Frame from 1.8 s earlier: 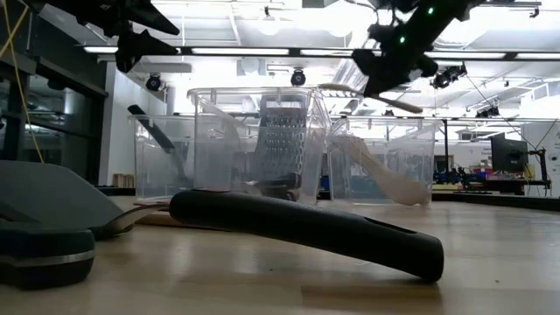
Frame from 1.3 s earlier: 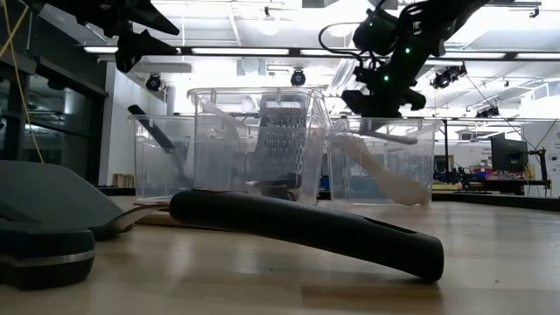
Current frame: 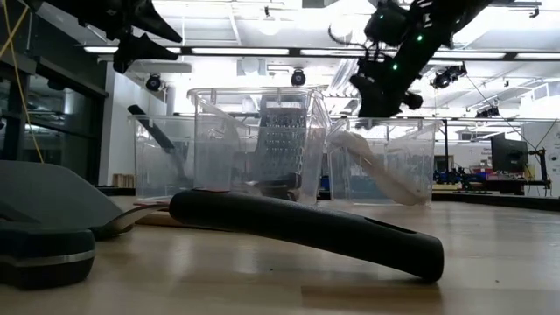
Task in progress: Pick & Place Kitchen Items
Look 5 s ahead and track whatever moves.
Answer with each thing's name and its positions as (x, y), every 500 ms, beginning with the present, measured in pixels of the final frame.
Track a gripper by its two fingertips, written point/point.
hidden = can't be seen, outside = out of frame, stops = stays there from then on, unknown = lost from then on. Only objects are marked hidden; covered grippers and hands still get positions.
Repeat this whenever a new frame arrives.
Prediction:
robot's left gripper: (179, 46)/(182, 29) (178, 48)/(184, 32) (176, 45)/(180, 26) (186, 25)/(187, 13) (188, 19)/(188, 5) (189, 62)/(174, 39) (205, 124)/(175, 127) (234, 136)/(206, 147) (175, 111)/(133, 113) (136, 99)/(78, 87) (186, 105)/(126, 96)
robot's right gripper: (359, 128)/(367, 129) (362, 90)/(368, 94) (379, 72)/(383, 78) (389, 56)/(392, 62) (395, 50)/(399, 56) (404, 51)/(407, 58) (405, 46)/(407, 55) (406, 45)/(408, 55) (405, 45)/(408, 54) (405, 43)/(408, 53) (418, 40)/(419, 53)

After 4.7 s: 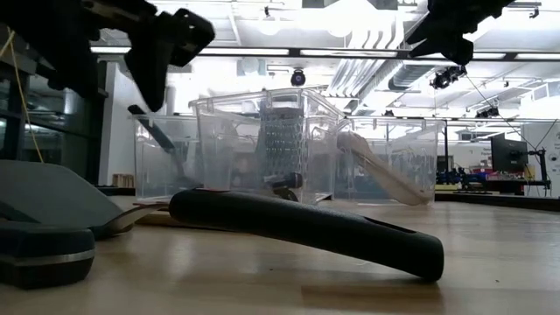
gray spatula with black handle: (210, 215) (210, 215) (210, 215) (211, 215) (212, 209) (258, 83) (221, 25) (200, 7) (190, 23) (184, 74) (192, 111)
robot's left gripper: (157, 85)/(97, 71) (197, 105)/(133, 94) (191, 166)/(121, 170) (199, 194)/(140, 201) (183, 195)/(168, 195) (202, 88)/(188, 72) outside outside (201, 16)/(206, 19) (195, 52)/(200, 54) (199, 89)/(205, 89)
robot's right gripper: (407, 43)/(409, 54) (423, 33)/(423, 47) (438, 27)/(437, 43) (448, 16)/(444, 33) (453, 11)/(449, 29) (455, 11)/(449, 29) (457, 11)/(449, 28) (459, 9)/(450, 26) (440, 22)/(435, 34) (427, 32)/(427, 40) (423, 37)/(425, 44)

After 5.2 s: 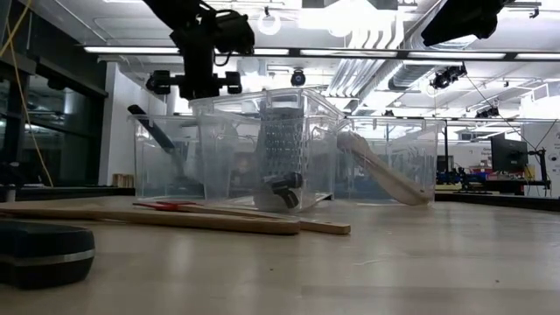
gray spatula with black handle: (194, 122) (198, 142) (202, 152) (203, 160) stops
robot's left gripper: (198, 96)/(204, 96) (200, 111)/(205, 110) (202, 121)/(208, 121) (199, 126)/(214, 124) (203, 102)/(219, 102) (212, 66)/(225, 64) (212, 47)/(221, 39) (205, 22)/(206, 4) (153, 42)/(135, 14) (100, 94)/(6, 42) (51, 160)/outside
robot's right gripper: (423, 38)/(425, 44) (423, 38)/(425, 45) (427, 42)/(429, 49) (429, 45)/(431, 51) (430, 45)/(431, 51) (430, 45)/(432, 51) (432, 44)/(432, 51) (437, 41)/(435, 50) (442, 38)/(439, 48) (446, 41)/(444, 52) (457, 48)/(456, 59)

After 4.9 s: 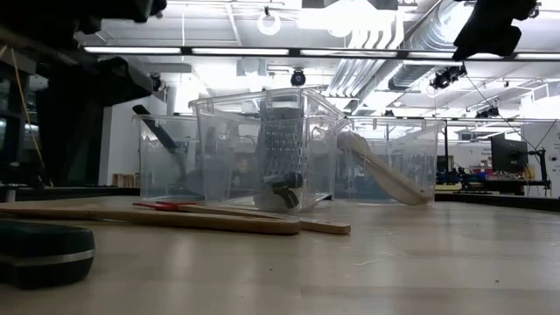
black can opener with silver band: (31, 254) (31, 254) (7, 259) (5, 249) (46, 144) (121, 66) (199, 47) (270, 28) (315, 11) (328, 3) (341, 0)
robot's left gripper: (58, 146)/outside (33, 200)/outside (21, 215)/outside outside outside (181, 31)/(173, 31) (242, 22)/(236, 27) (267, 18)/(262, 23) outside/(304, 1) outside outside
robot's right gripper: (457, 47)/(456, 59) (459, 49)/(458, 61) (459, 50)/(458, 61) (459, 50)/(458, 61) (461, 48)/(460, 60) (451, 18)/(446, 35) (436, 1)/(429, 19) (366, 8)/(364, 24) (348, 10)/(343, 37) (348, 6)/(341, 35) (348, 0)/(335, 32)

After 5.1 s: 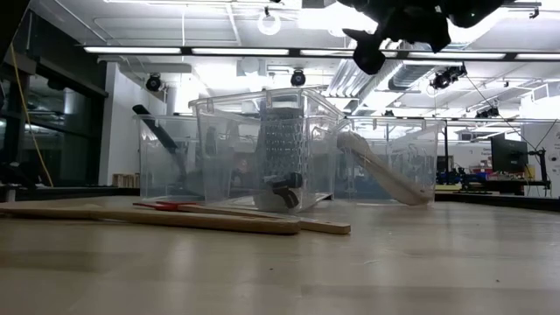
black can opener with silver band: (343, 0) (343, 0) hidden hidden hidden (335, 12) (330, 28) (324, 44) (319, 60) (297, 80) (299, 72)
robot's left gripper: outside outside outside outside outside outside (274, 24)/(279, 28) (255, 38)/(259, 38) (225, 55)/(229, 52) (213, 67)/(214, 63) (213, 65)/(215, 61)
robot's right gripper: outside/(341, 30) outside/(340, 3) outside outside outside (328, 6)/(324, 17) (325, 28)/(323, 38) (308, 42)/(310, 51) (300, 54)/(304, 63) (269, 74)/(274, 84) (273, 75)/(279, 85)

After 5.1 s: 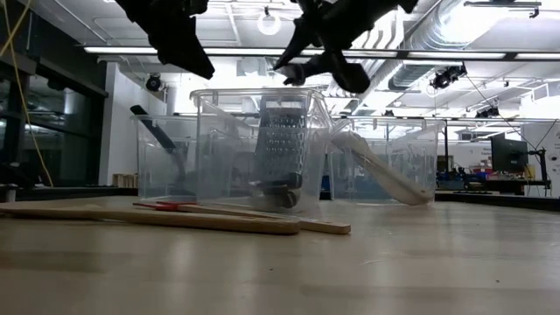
black can opener with silver band: (299, 71) (295, 88) (291, 109) (283, 149) (278, 173) stops
robot's left gripper: (213, 65)/(215, 60) (213, 64)/(215, 59) (213, 64)/(215, 59) (213, 64)/(215, 59) (205, 50)/(208, 43) (195, 48)/(195, 36) (172, 51)/(169, 36) (145, 78)/(137, 62) (118, 135)/(102, 122) (138, 174)/(95, 164) (140, 216)/(91, 222)
robot's right gripper: (276, 72)/(283, 82) (281, 87)/(289, 95) (279, 105)/(287, 112) (278, 103)/(288, 112) (286, 74)/(293, 84) (337, 41)/(338, 47) (370, 32)/(370, 39) (380, 40)/(379, 48) (382, 36)/(381, 44) (385, 35)/(385, 45) (389, 40)/(389, 49)

